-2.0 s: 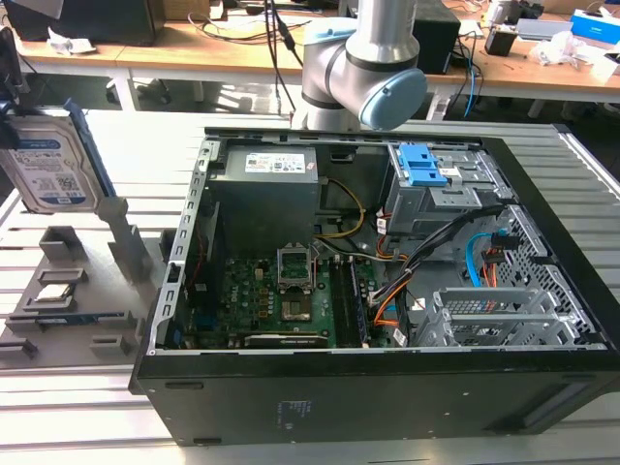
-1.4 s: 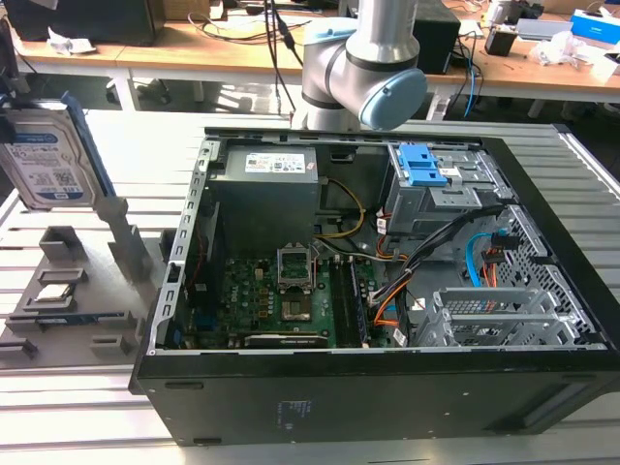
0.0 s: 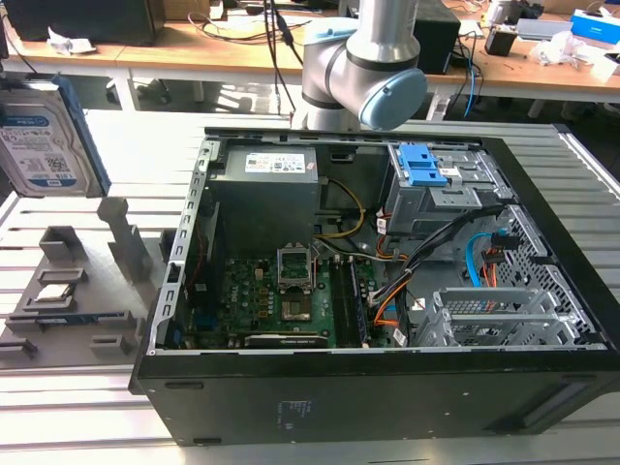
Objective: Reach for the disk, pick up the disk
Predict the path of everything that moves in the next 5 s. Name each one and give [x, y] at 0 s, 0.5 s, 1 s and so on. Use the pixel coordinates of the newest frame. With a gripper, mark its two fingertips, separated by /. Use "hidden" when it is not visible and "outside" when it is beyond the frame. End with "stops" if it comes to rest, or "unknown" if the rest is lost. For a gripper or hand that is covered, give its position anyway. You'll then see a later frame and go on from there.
hard disk in blue caddy: [39, 139] [36, 133] [33, 126] [29, 119] [26, 113] [22, 104] [17, 93] [11, 79] [16, 76] [25, 75] [34, 75]

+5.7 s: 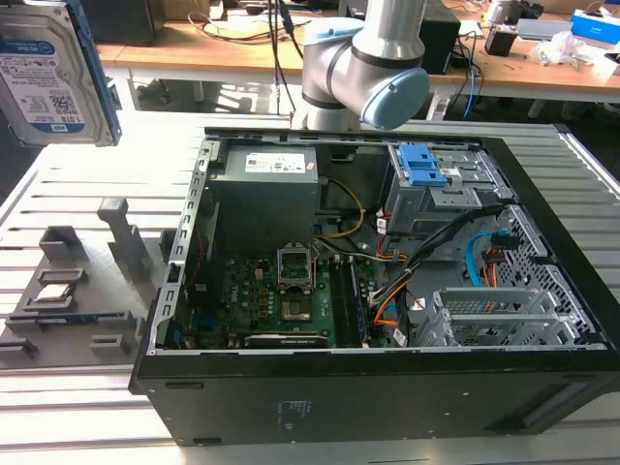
hard disk in blue caddy: [46, 74] [71, 74] [96, 74] [112, 75] [134, 75] [157, 75] [179, 75] [201, 74] [223, 74] [244, 74] [268, 74]
gripper: outside [17, 35]/[5, 47] [48, 35]/[37, 48] [72, 36]/[62, 48] [96, 36]/[88, 48] [118, 37]/[111, 49] [141, 37]/[135, 49] [168, 37]/[163, 49] [191, 38]/[187, 50] [212, 38]/[210, 50] [238, 38]/[237, 50]

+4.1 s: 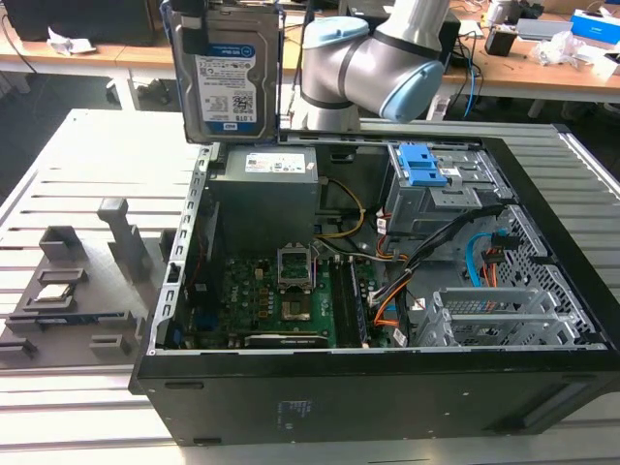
hard disk in blue caddy: [228, 74] [248, 74] [273, 74] [301, 75] [329, 75] [351, 75] [359, 77] [366, 78] [374, 80] [380, 83] [384, 93]
gripper: [195, 38]/[192, 50] [216, 38]/[214, 50] [247, 38]/[247, 50] [274, 38]/[275, 50] [301, 39]/[303, 50] [325, 39]/[329, 50] [345, 38]/[350, 50] [349, 39]/[353, 50] [349, 40]/[354, 52] [351, 46]/[356, 59] [354, 54]/[359, 67]

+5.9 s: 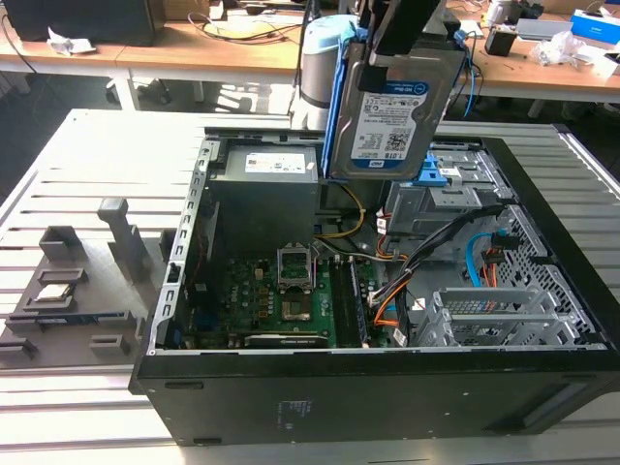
hard disk in blue caddy: [390, 109] [397, 123] [403, 137] [410, 151] [417, 165] [426, 188] [435, 211] [449, 217] [466, 219] [486, 221] [506, 222]
gripper: [359, 72]/[365, 87] [364, 86]/[370, 102] [367, 96]/[373, 114] [371, 110]/[378, 129] [375, 124]/[383, 145] [382, 146]/[391, 170] [389, 172]/[399, 200] [403, 178]/[413, 207] [419, 179]/[430, 208] [443, 181]/[456, 209] [469, 180]/[484, 208]

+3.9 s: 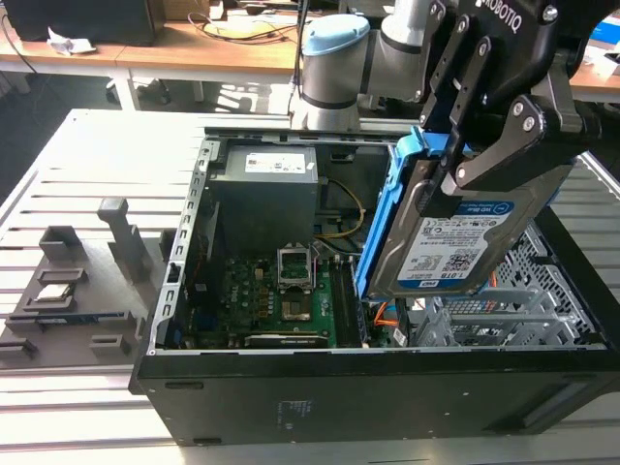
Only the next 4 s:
hard disk in blue caddy: [462, 219] [482, 220] [502, 222] [522, 223] [542, 225] [547, 230] [551, 235] [555, 240] [559, 245]
gripper: [415, 179]/[426, 207] [437, 180]/[450, 208] [461, 181]/[475, 208] [493, 180]/[510, 208] [504, 185]/[522, 213] [513, 193]/[531, 220] [520, 199]/[537, 227] [525, 206]/[542, 233] [526, 209]/[543, 236]

